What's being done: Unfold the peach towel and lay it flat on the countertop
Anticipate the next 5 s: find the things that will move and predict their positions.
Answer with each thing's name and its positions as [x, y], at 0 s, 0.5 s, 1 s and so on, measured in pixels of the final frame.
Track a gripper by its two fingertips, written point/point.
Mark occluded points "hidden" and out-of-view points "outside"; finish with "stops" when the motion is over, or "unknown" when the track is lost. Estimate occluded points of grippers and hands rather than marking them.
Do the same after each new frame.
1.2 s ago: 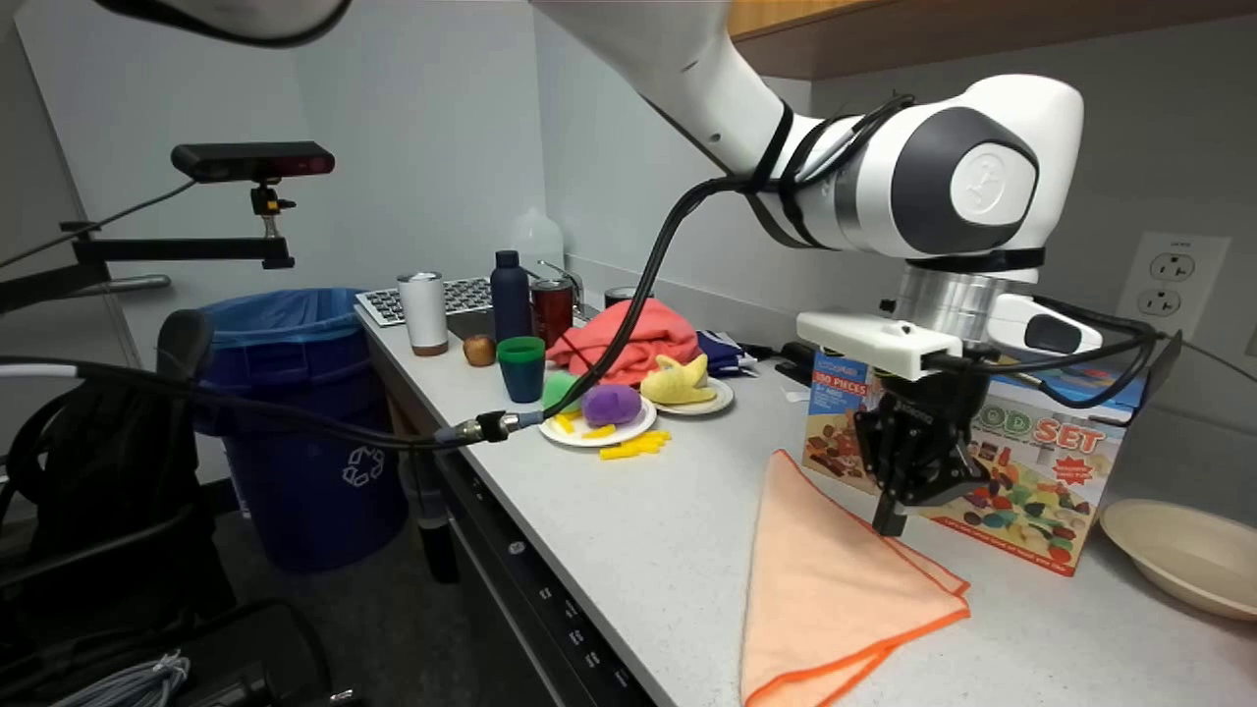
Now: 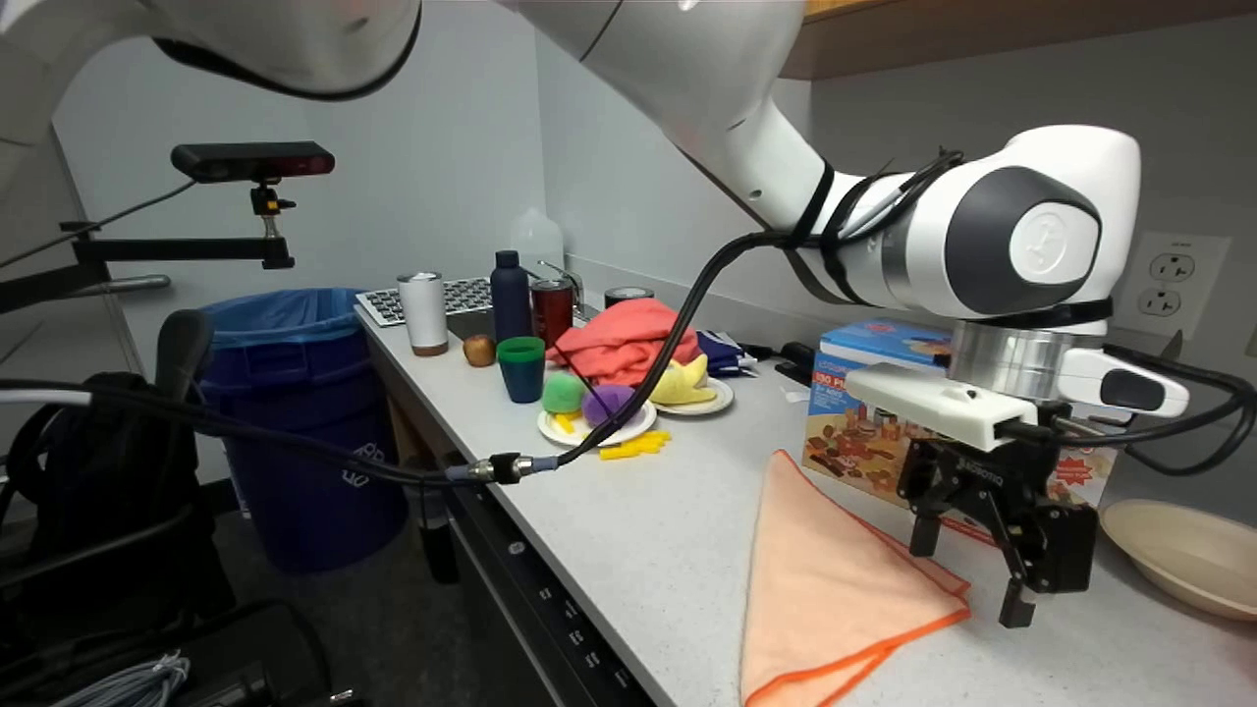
peach towel with orange trim: [835, 591] [835, 591] [835, 591] [838, 592] [846, 593] [857, 594] [866, 594] [858, 592] [850, 589] [833, 588] [820, 585]
black two-finger gripper: [919, 552]/[1014, 623] [931, 572]/[1023, 648] [937, 590]/[1008, 651] [947, 605]/[989, 642] [961, 618]/[980, 632] [957, 589]/[968, 594] [921, 539]/[933, 543] [826, 505]/[836, 508] [731, 472]/[739, 474] [696, 465]/[705, 466] [681, 457]/[691, 458]

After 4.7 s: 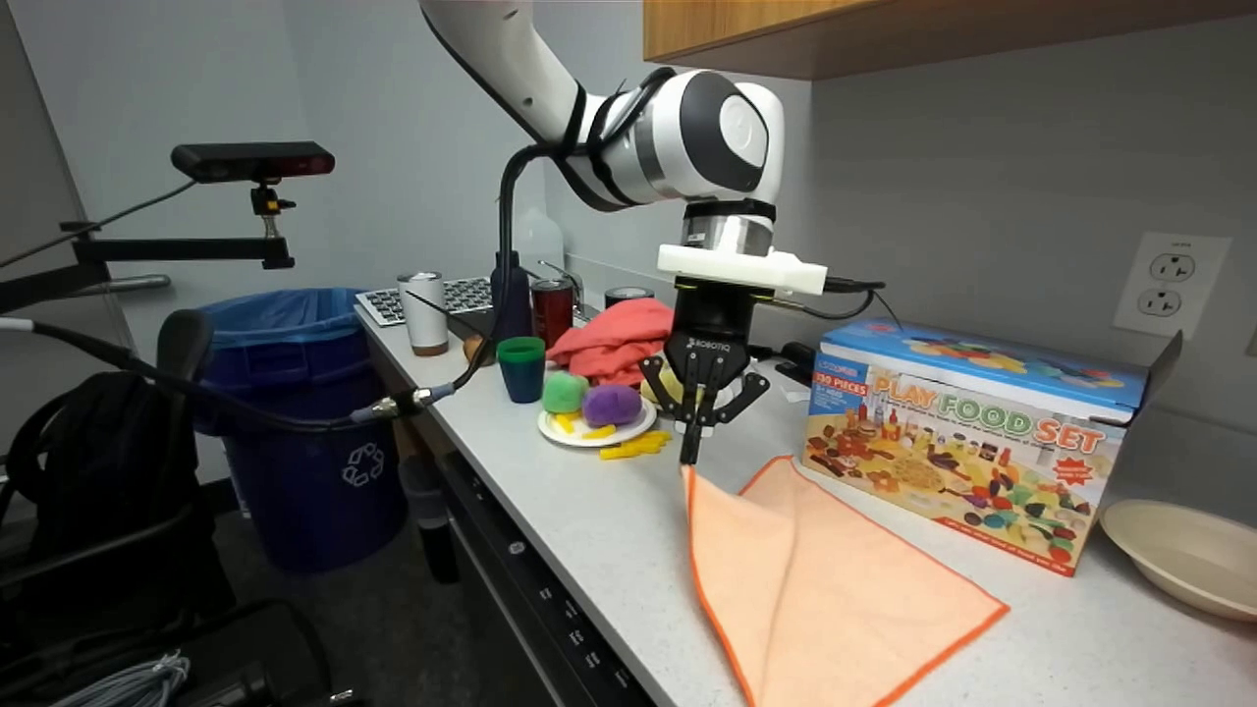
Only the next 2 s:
peach towel with orange trim: [825, 587] [816, 584] [804, 580] [793, 577] [793, 577]
black two-finger gripper: [683, 464]/[693, 464] [680, 451]/[690, 452] [667, 440]/[698, 444] [659, 419]/[731, 427] [668, 397]/[756, 409]

